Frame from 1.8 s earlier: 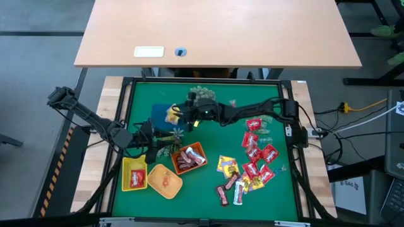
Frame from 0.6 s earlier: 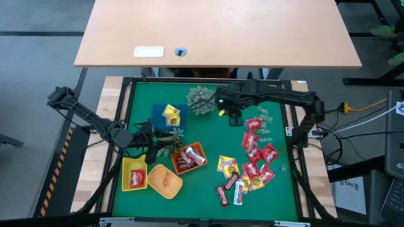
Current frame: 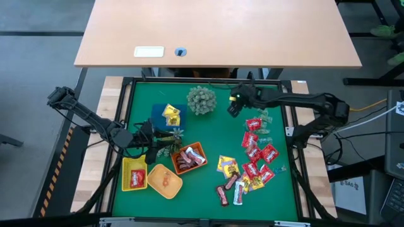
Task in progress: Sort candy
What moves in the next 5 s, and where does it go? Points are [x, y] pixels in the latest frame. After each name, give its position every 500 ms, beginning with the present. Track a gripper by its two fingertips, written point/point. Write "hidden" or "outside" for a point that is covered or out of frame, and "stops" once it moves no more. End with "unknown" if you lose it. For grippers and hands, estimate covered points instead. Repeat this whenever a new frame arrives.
small pink wrapped candy: hidden hidden hidden hidden hidden hidden [223, 112] [217, 121] [209, 130] [204, 135] [201, 137]
robot's left gripper: [174, 136]/[174, 141] [174, 136]/[174, 141] [174, 136]/[174, 141] [174, 136]/[174, 141] [174, 136]/[174, 141] [174, 136]/[174, 141] [174, 135]/[174, 141] [183, 138]/[184, 144] [194, 135]/[195, 141] [197, 137]/[198, 143] [199, 135]/[199, 142]
robot's right gripper: [232, 103]/[237, 98] [231, 106]/[236, 102] [232, 106]/[238, 102] [232, 106]/[237, 103] [232, 108]/[237, 105] [233, 109]/[236, 106] [229, 111]/[230, 110] [219, 125]/[220, 124] [210, 139]/[210, 137] [204, 141]/[204, 139] [203, 140]/[203, 138]

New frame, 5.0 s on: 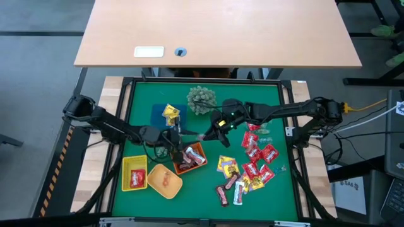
small pink wrapped candy: [201, 137] [200, 137] [200, 137] [196, 156] [186, 177] [168, 187] [168, 184] [171, 185] stops
robot's left gripper: [199, 135]/[199, 142] [199, 136]/[199, 141] [199, 139]/[199, 139] [197, 144]/[197, 144] [181, 175]/[181, 175] [166, 186]/[166, 186] [163, 182]/[164, 183] [167, 181]/[169, 182] [185, 154]/[186, 155] [191, 134]/[192, 139] [193, 133]/[194, 138]
robot's right gripper: [203, 140]/[203, 138] [203, 140]/[203, 138] [203, 140]/[203, 138] [211, 146]/[207, 140] [221, 149]/[218, 143] [228, 149]/[227, 142] [242, 152]/[238, 145] [248, 153]/[244, 147] [253, 137]/[251, 128] [255, 130]/[255, 122] [254, 127]/[255, 119]

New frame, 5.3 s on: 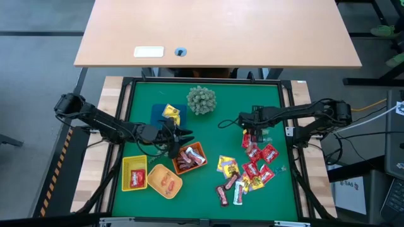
red Skittles packet: hidden hidden hidden [230, 128] [213, 133] [205, 138] [199, 142] [198, 141] [197, 141] [191, 146] [159, 164]
robot's left gripper: [193, 133]/[194, 138] [193, 133]/[194, 138] [193, 133]/[194, 138] [193, 134]/[194, 140] [195, 130]/[195, 136] [196, 136]/[195, 143] [196, 135]/[195, 141] [195, 137]/[195, 141] [195, 139]/[195, 139] [191, 146]/[191, 146] [151, 167]/[151, 167]
robot's right gripper: [253, 129]/[254, 121] [253, 128]/[253, 127] [251, 127]/[251, 127] [223, 127]/[223, 127] [210, 134]/[210, 134] [204, 143]/[204, 143] [199, 139]/[199, 139] [199, 139]/[199, 139] [199, 139]/[199, 139] [209, 146]/[205, 137] [222, 151]/[219, 142]

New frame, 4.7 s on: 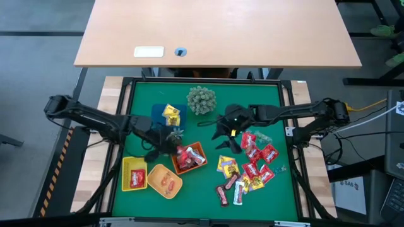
red Skittles packet: [182, 154] [143, 171] [131, 171] [134, 169] stops
robot's left gripper: [179, 155]/[179, 155] [141, 169]/[141, 169] [129, 166]/[131, 167] [136, 161]/[139, 163] [151, 157]/[153, 159] [153, 155]/[155, 157] [153, 155]/[155, 157] [156, 151]/[158, 154] [164, 146]/[165, 149] [165, 144]/[166, 148] [167, 144]/[168, 148]
robot's right gripper: [216, 149]/[213, 141] [222, 151]/[219, 142] [222, 151]/[219, 142] [230, 145]/[228, 137] [240, 132]/[242, 124] [240, 129]/[244, 122] [242, 131]/[245, 124] [242, 130]/[243, 128] [238, 132]/[238, 131] [213, 135]/[213, 135] [195, 155]/[195, 154]

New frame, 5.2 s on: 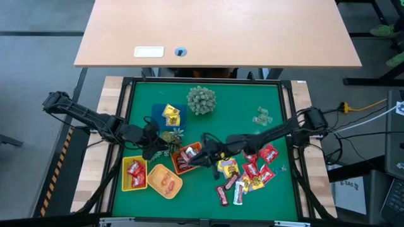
small blue wrapped candy: [187, 163] [165, 177] [161, 181] stops
robot's left gripper: [168, 145]/[168, 149] [168, 145]/[169, 149] [168, 145]/[169, 149] [168, 145]/[169, 149] [180, 142]/[180, 148] [193, 146]/[192, 152] stops
robot's right gripper: [187, 164]/[187, 163] [161, 179]/[161, 178] [160, 180]/[159, 177] [163, 182]/[160, 173] [196, 165]/[194, 156] [229, 152]/[228, 142] [244, 149]/[247, 141] [246, 150]/[247, 142] [245, 152]/[246, 144] [245, 154]/[246, 146] [245, 152]/[245, 151]

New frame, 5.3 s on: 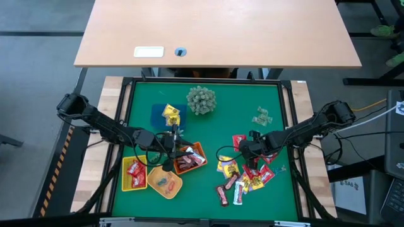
small pink wrapped candy: hidden hidden [206, 164] [182, 174] [174, 175] [172, 183] [167, 185] stops
robot's left gripper: [194, 146]/[193, 153] [194, 146]/[193, 153] [194, 146]/[193, 153] [193, 141]/[193, 148] [185, 137]/[184, 144] [172, 131]/[172, 138] [168, 128]/[168, 135] [168, 129]/[168, 136] [168, 129]/[168, 136] [168, 130]/[168, 137] [172, 134]/[172, 141]
robot's right gripper: [244, 153]/[244, 152] [233, 154]/[233, 154] [205, 162]/[205, 162] [182, 175]/[182, 175] [175, 179]/[175, 179] [171, 178]/[171, 178] [166, 184]/[166, 184] [165, 181]/[165, 181] [166, 183]/[163, 177] [172, 183]/[167, 176] [204, 172]/[201, 165]

